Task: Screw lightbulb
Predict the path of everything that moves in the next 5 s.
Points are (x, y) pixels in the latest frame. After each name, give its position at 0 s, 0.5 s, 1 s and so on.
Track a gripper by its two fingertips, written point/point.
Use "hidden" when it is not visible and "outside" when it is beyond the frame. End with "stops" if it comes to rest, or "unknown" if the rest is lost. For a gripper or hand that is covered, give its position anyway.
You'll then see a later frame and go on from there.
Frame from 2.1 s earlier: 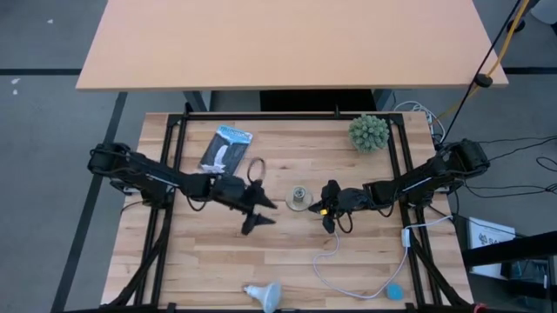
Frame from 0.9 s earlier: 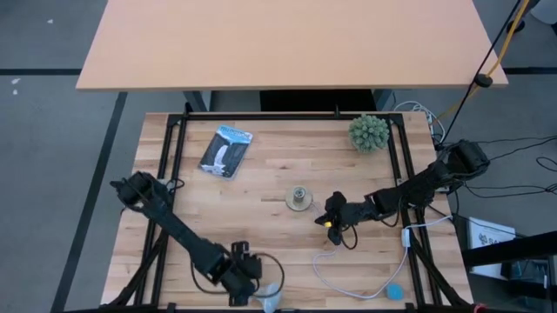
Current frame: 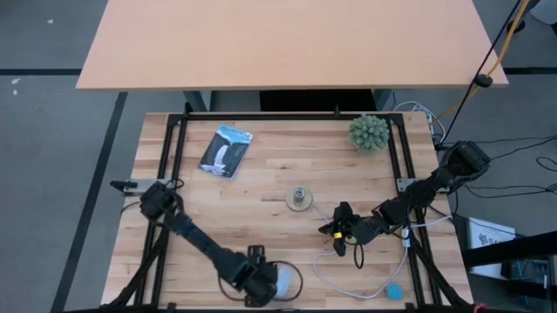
white lightbulb: (276, 282) (291, 237) (282, 204) (272, 170) (288, 175) (304, 179) (300, 178) (299, 177) (298, 181) (297, 185) (297, 186)
robot's left gripper: (267, 266)/(266, 281) (282, 231)/(282, 239) (267, 156)/(268, 165) (284, 175)/(284, 182) (311, 185)/(310, 193) (311, 183)/(310, 193) (310, 183)/(309, 192) (305, 179)/(305, 189) (302, 183)/(303, 192) stops
robot's right gripper: (319, 230)/(319, 230) (322, 234)/(322, 234) (329, 243)/(329, 243) (321, 225)/(321, 225) (319, 201)/(319, 201) (317, 196)/(318, 194) (311, 189)/(317, 179) (311, 188)/(317, 178) (311, 191)/(317, 182) stops

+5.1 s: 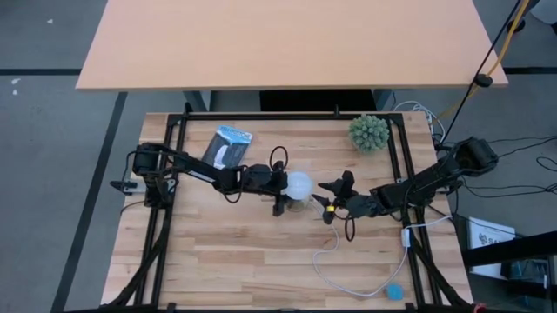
robot's right gripper: (313, 194)/(318, 185) (315, 190)/(315, 189) (308, 191)/(309, 191) (308, 192)/(308, 192) stops

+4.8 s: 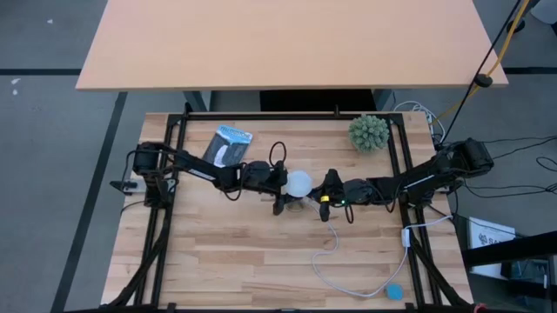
robot's left gripper: (302, 185)/(302, 198) (299, 184)/(299, 197) (298, 183)/(299, 196) (298, 184)/(299, 197) (297, 184)/(298, 197) (296, 185)/(297, 197) (293, 186)/(295, 199) (285, 186)/(286, 198) (280, 186)/(282, 198) (280, 188)/(282, 200) (289, 193)/(290, 205)

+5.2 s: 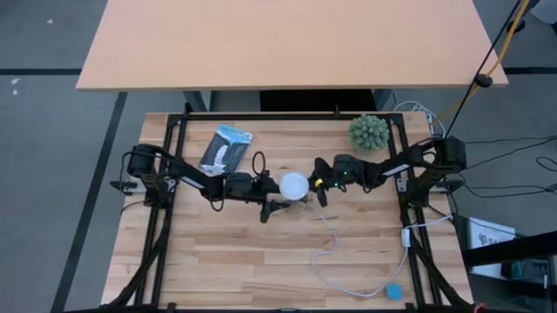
robot's right gripper: (297, 186)/(297, 186) (297, 188)/(297, 188) (298, 191)/(298, 191) (298, 191)/(298, 191) (299, 191)/(299, 191) (300, 192)/(300, 192) (305, 188)/(305, 188) (306, 190)/(306, 190) (307, 190)/(307, 190) (309, 194)/(309, 194) (310, 198)/(310, 198)

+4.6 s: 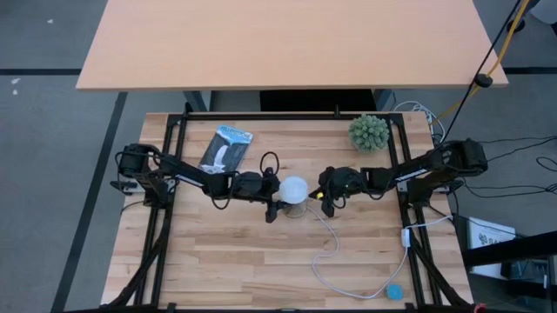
robot's left gripper: (292, 190)/(294, 203) (288, 192)/(290, 205) (266, 182)/(269, 192) (268, 187)/(268, 187) (284, 202)/(284, 202) (288, 202)/(288, 202) (290, 202)/(290, 202) (289, 200)/(289, 200) (289, 197)/(289, 197) (288, 199)/(288, 199) (289, 193)/(289, 193)
robot's right gripper: (309, 196)/(309, 196) (310, 198)/(310, 198) (314, 205)/(314, 205) (308, 198)/(308, 198) (305, 177)/(305, 177) (302, 182)/(302, 182) (301, 189)/(301, 189) (300, 191)/(300, 191) (300, 196)/(300, 196) (303, 198)/(303, 198) (301, 204)/(301, 204)

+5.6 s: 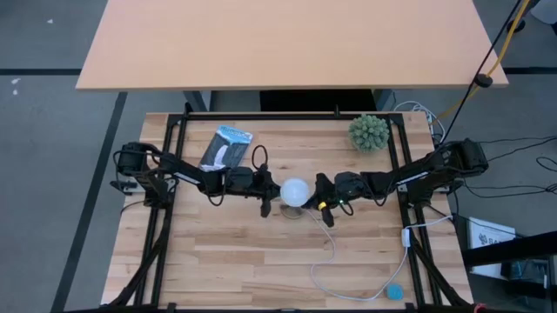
white lightbulb: (295, 192) (294, 194) (295, 194) (296, 192) (294, 197) (294, 197) (294, 197) (294, 197) (294, 197) (297, 197) (310, 193)
round lamp socket base: (292, 206) (292, 208) (293, 208) (294, 206) (293, 209) (293, 209) (293, 209) (293, 209) (293, 209) (297, 210) (310, 207)
robot's left gripper: (289, 192)/(289, 192) (289, 196)/(289, 196) (287, 204)/(287, 204) (288, 195)/(288, 195) (287, 188)/(287, 188) (286, 199)/(286, 199) (283, 203)/(283, 203) (282, 200)/(283, 207) (282, 195)/(285, 209) (290, 206)/(292, 220) (298, 206)/(302, 220)
robot's right gripper: (301, 205)/(301, 205) (300, 197)/(300, 197) (302, 196)/(302, 196) (303, 203)/(303, 203) (302, 205)/(302, 205) (306, 204)/(306, 204) (309, 211)/(309, 211) (309, 214)/(309, 214) (310, 216)/(310, 216) (311, 216)/(311, 216) (315, 217)/(315, 217)

